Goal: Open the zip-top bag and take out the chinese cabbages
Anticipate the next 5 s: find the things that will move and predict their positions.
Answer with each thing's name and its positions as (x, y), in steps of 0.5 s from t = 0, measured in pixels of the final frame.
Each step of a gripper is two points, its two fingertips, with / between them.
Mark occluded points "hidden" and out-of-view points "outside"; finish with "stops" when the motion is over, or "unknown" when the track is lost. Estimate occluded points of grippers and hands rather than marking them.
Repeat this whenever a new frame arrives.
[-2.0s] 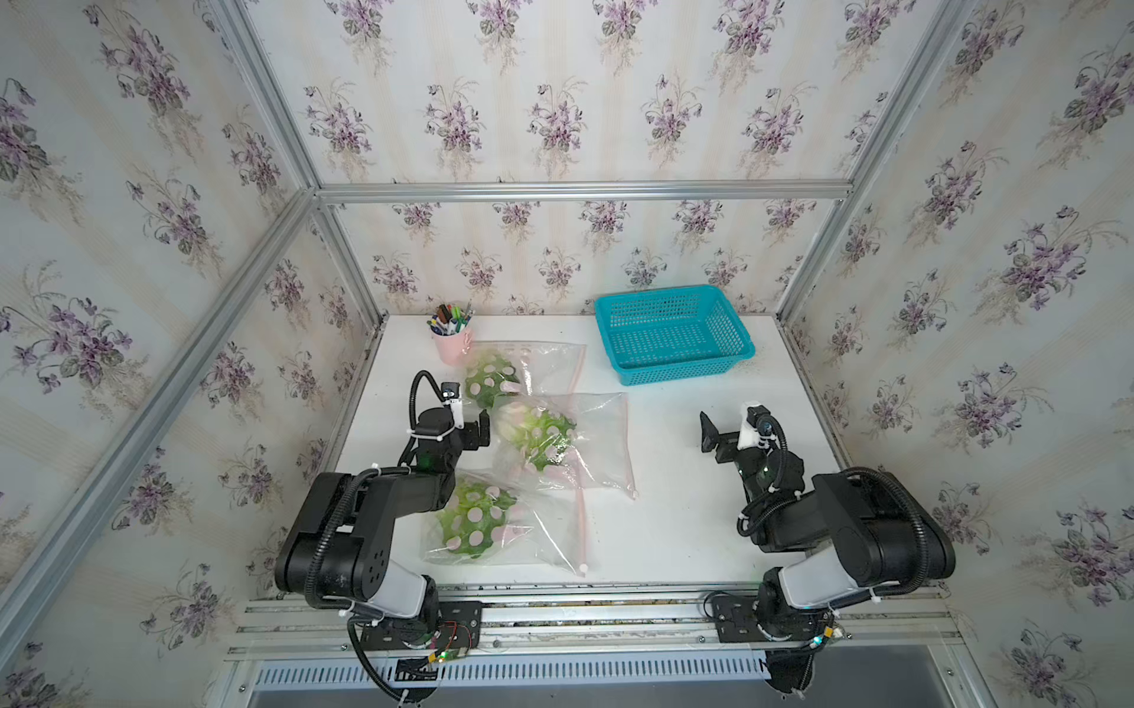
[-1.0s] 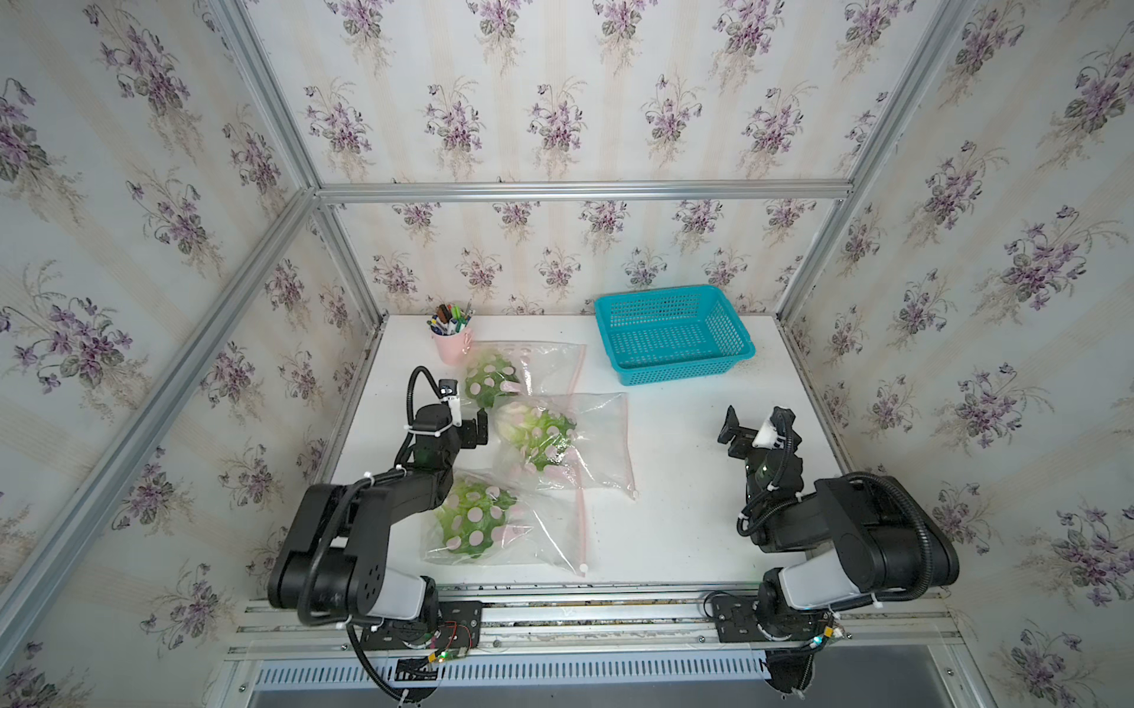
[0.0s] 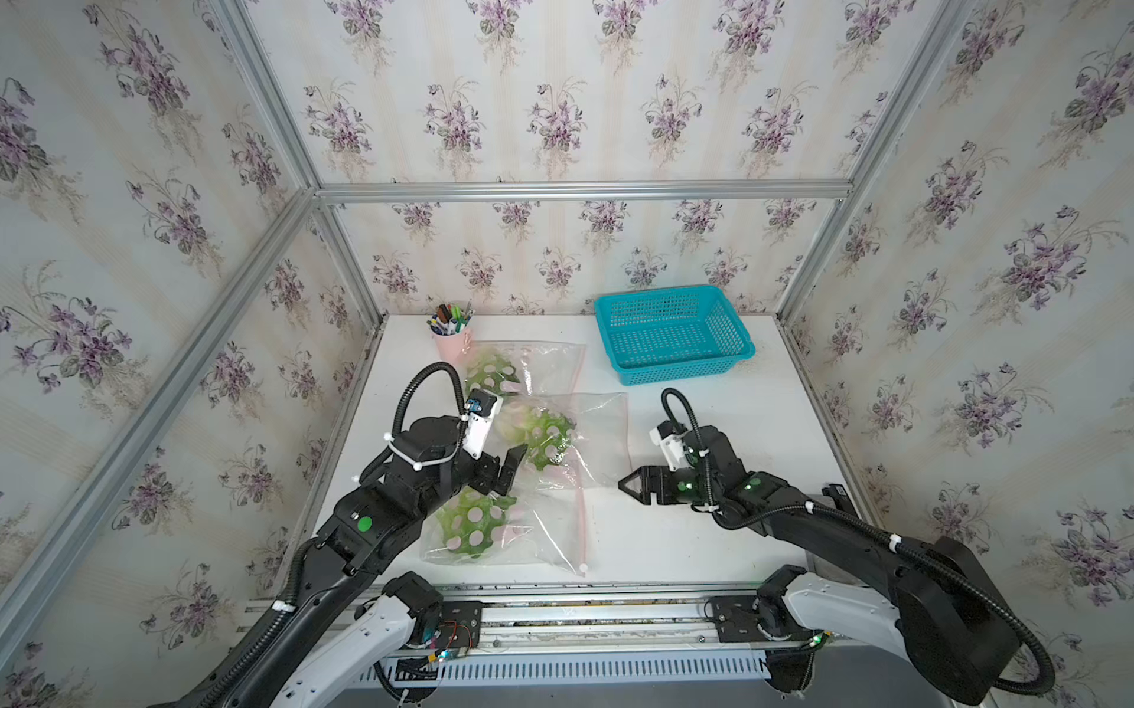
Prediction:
clear zip-top bag with chinese cabbage: (505, 522) (505, 522) (505, 522) (505, 522) (514, 506) (553, 467) (583, 446) (597, 451) (645, 457) (641, 463) (638, 467)
clear zip-top bag with chinese cabbage: (562, 441) (562, 441) (562, 441) (562, 441) (565, 434) (572, 407) stops
robot's left gripper: (480, 421)/(526, 446) (489, 443)/(534, 463) (486, 451)/(530, 471) (494, 458)/(535, 482) (503, 457)/(542, 486) (521, 450)/(555, 486) (547, 453)/(574, 502) (564, 429)/(600, 479) (611, 421)/(649, 476) (595, 432)/(634, 483) (578, 442)/(618, 492)
robot's right gripper: (623, 482)/(649, 483) (598, 535)/(623, 540) (578, 528)/(593, 535) (576, 523)/(579, 525) (571, 477)/(572, 478) (593, 426)/(594, 427) (611, 394)/(612, 395) (620, 374)/(621, 375) (630, 362)/(631, 363) (673, 351)/(707, 361) (661, 433)/(692, 431)

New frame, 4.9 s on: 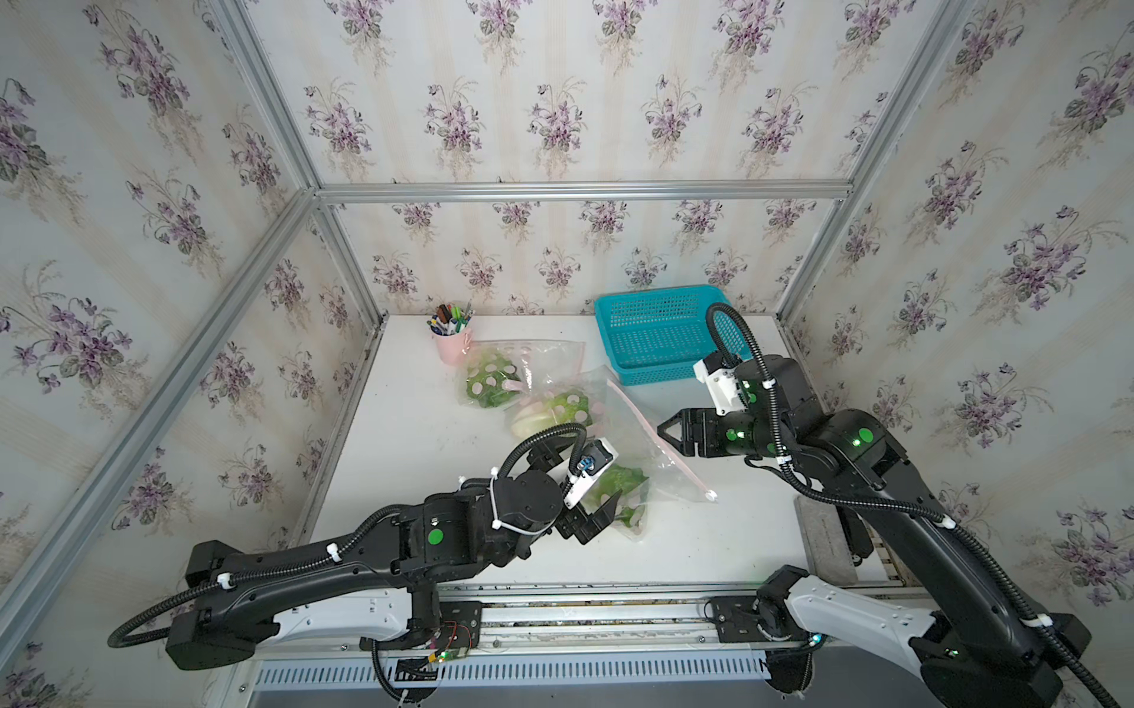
clear zip-top bag with chinese cabbage: (638, 467) (639, 467) (644, 464) (654, 456) (655, 442) (660, 433) (664, 431) (664, 434) (660, 445) (638, 464) (624, 481)
robot's left gripper: (579, 440)/(619, 490) (578, 446)/(617, 495) (577, 449)/(615, 498) (581, 441)/(619, 494) (619, 444)/(658, 495) (633, 426)/(679, 459) (641, 412)/(679, 434) (661, 415)/(682, 429) (669, 423)/(670, 424) (635, 428)/(636, 429) (606, 443)/(606, 444)
robot's right gripper: (661, 429)/(693, 428) (667, 455)/(690, 450) (660, 457)/(663, 457) (677, 405)/(678, 406) (676, 373)/(677, 375) (680, 362)/(681, 364) (677, 361)/(677, 363) (673, 362)/(673, 363) (661, 359)/(662, 361) (691, 335)/(712, 353) (632, 405)/(650, 372)

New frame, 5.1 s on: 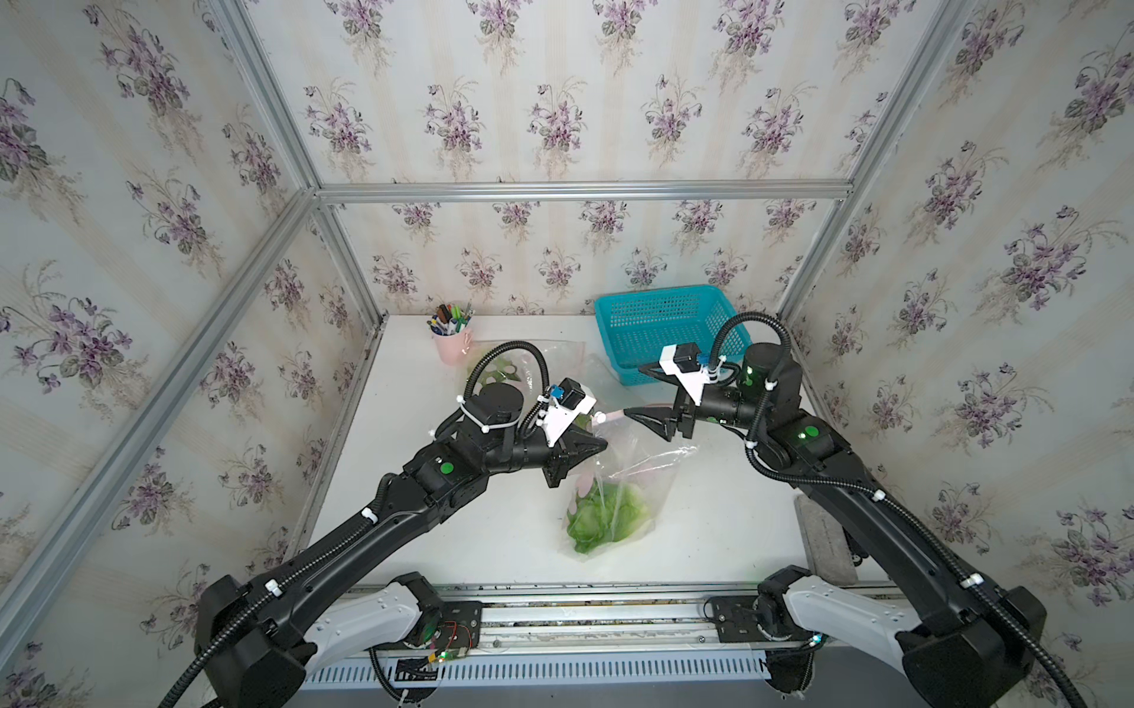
robot's right gripper: (626, 408)/(639, 370) (627, 420)/(622, 382) (605, 421)/(601, 388) (593, 434)/(591, 403) (589, 418)/(588, 399) (588, 419)/(587, 403) stops

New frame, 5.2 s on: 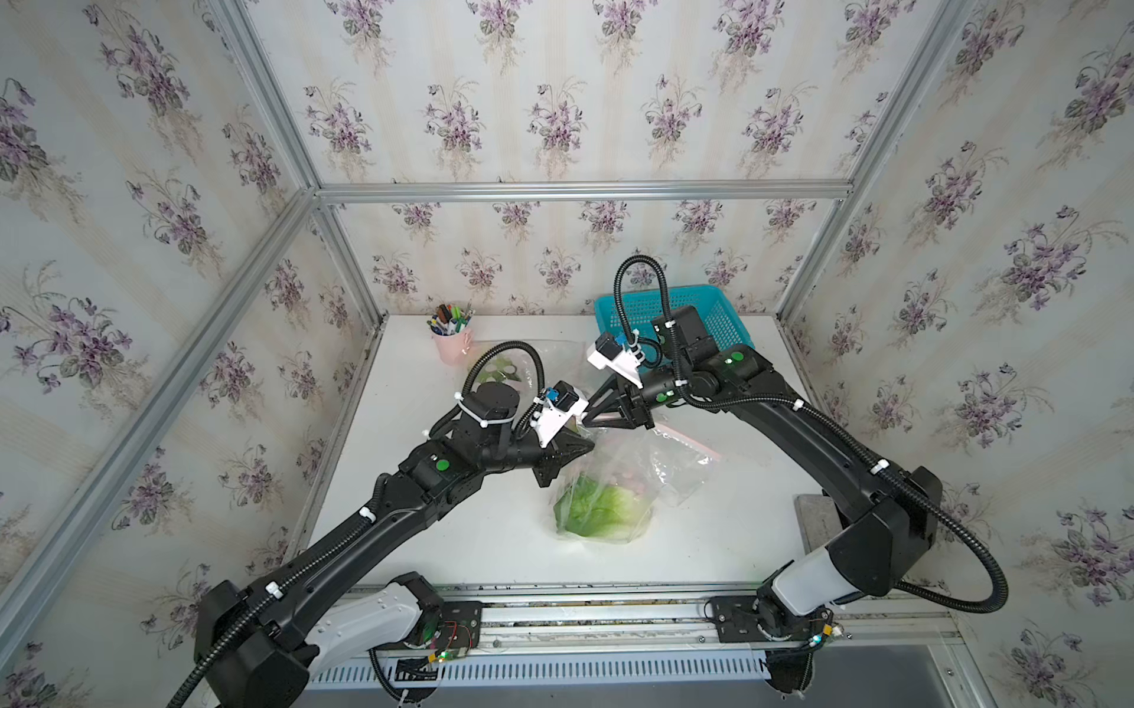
robot's left gripper: (593, 445)/(593, 446) (592, 446)/(593, 447) (592, 445)/(592, 446) (592, 445)/(593, 446) (592, 446)/(593, 446) (590, 443)/(593, 448) (579, 426)/(595, 454) (594, 431)/(600, 442) (602, 436)/(602, 438) (595, 436)/(596, 438) (589, 432)/(590, 433)
robot's right gripper: (584, 421)/(584, 411) (583, 419)/(583, 411) (584, 424)/(583, 416) (583, 423)/(583, 417) (583, 423)/(583, 419) (585, 424)/(585, 423) (593, 426)/(593, 424) (597, 430)/(597, 428) stops

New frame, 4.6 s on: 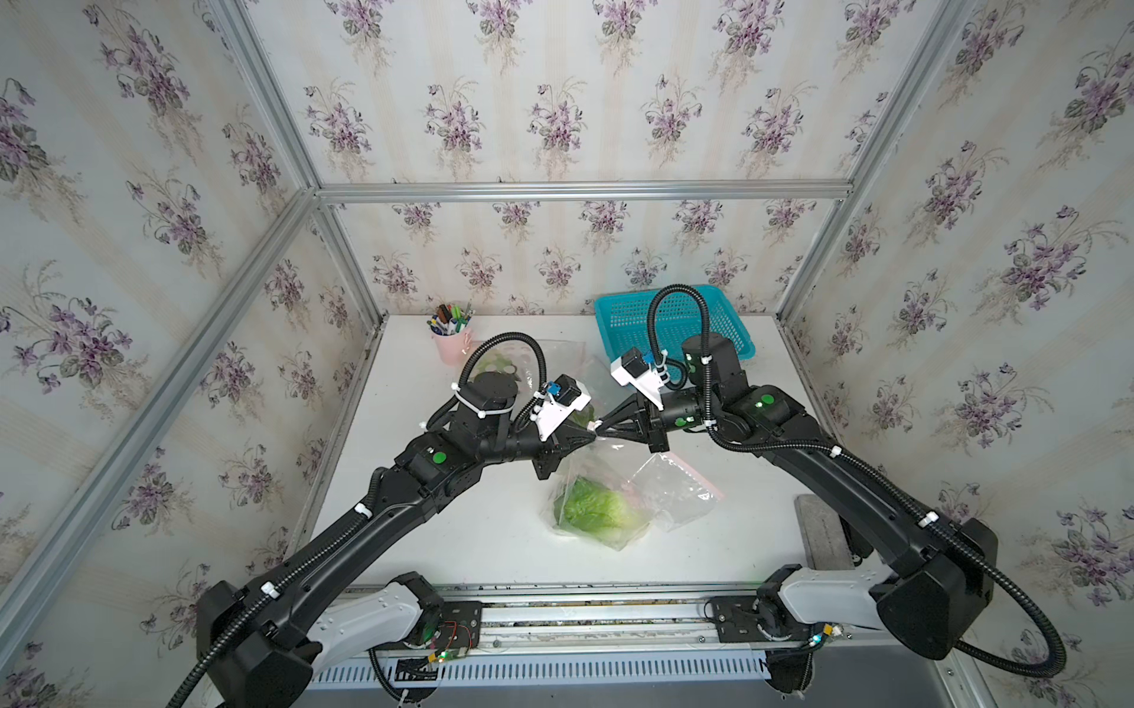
clear zip-top bag with chinese cabbage: (627, 490) (627, 490) (628, 489) (629, 489) (629, 489) (628, 489) (624, 483) (611, 473) (597, 466) (584, 461) (580, 458)
robot's left gripper: (593, 435)/(593, 436) (589, 432)/(589, 433) (590, 427)/(598, 442) (599, 428)/(601, 432) (601, 430)/(602, 431) (600, 428)/(601, 429) (587, 415)/(588, 416) (564, 407)/(564, 408) (538, 400)/(539, 400) (527, 397)/(527, 397) (524, 396)/(525, 397)
robot's right gripper: (598, 429)/(598, 427) (603, 429)/(603, 427) (602, 427)/(602, 425) (603, 427)/(603, 425) (602, 426)/(603, 424) (604, 426)/(604, 424) (609, 429)/(609, 427) (614, 428)/(615, 427) (629, 426)/(630, 424) (637, 423)/(638, 422) (643, 420)/(644, 419)

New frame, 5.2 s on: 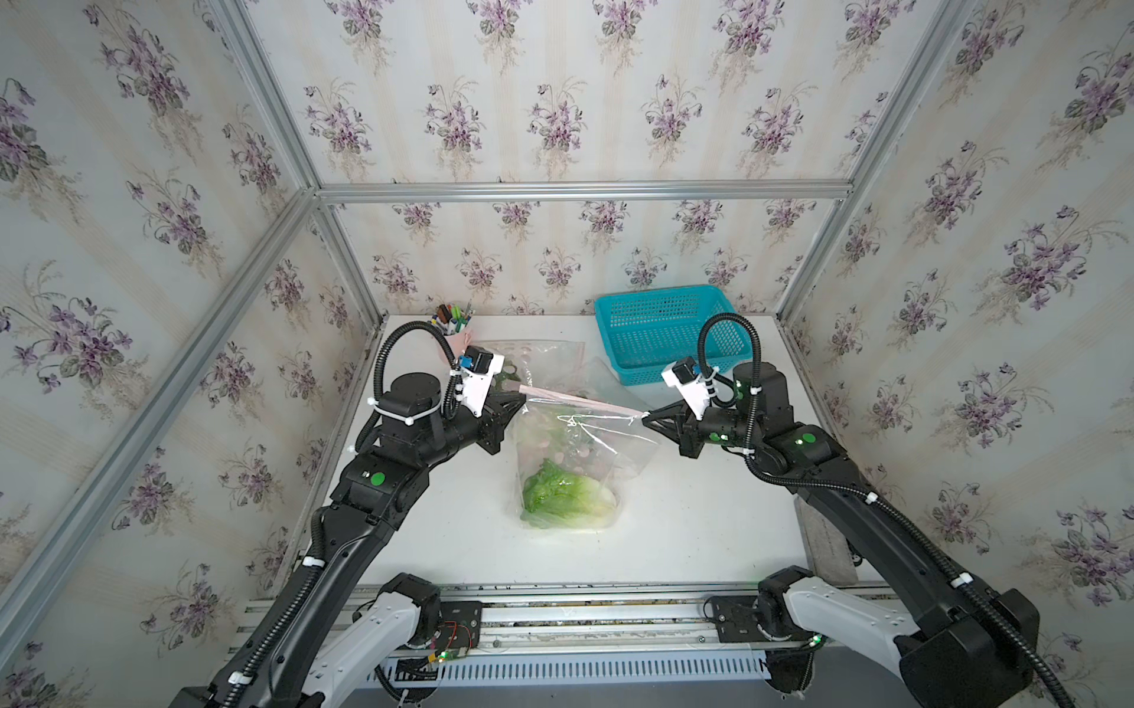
clear zip-top bag with chinese cabbage: (579, 457) (572, 455) (570, 459) (574, 471) (576, 471) (576, 471) (576, 471) (574, 472) (574, 473) (569, 465) (527, 413)
robot's left gripper: (523, 396)/(523, 397) (515, 396)/(516, 396) (517, 399)/(518, 399) (529, 408)/(530, 408) (531, 410)/(532, 410) (532, 410)/(532, 410) (532, 410)/(532, 410) (533, 410)/(533, 410) (534, 411)/(534, 412) (529, 406)/(540, 416) (447, 377)/(494, 381)
robot's right gripper: (646, 419)/(647, 417) (649, 419)/(650, 418) (645, 415)/(659, 400) (588, 412)/(592, 407) (571, 420)/(571, 420) (567, 422)/(567, 422) (561, 430)/(563, 428) (565, 435)/(566, 435) (563, 429)/(574, 411) (554, 418)/(555, 416) (501, 359)/(502, 358)

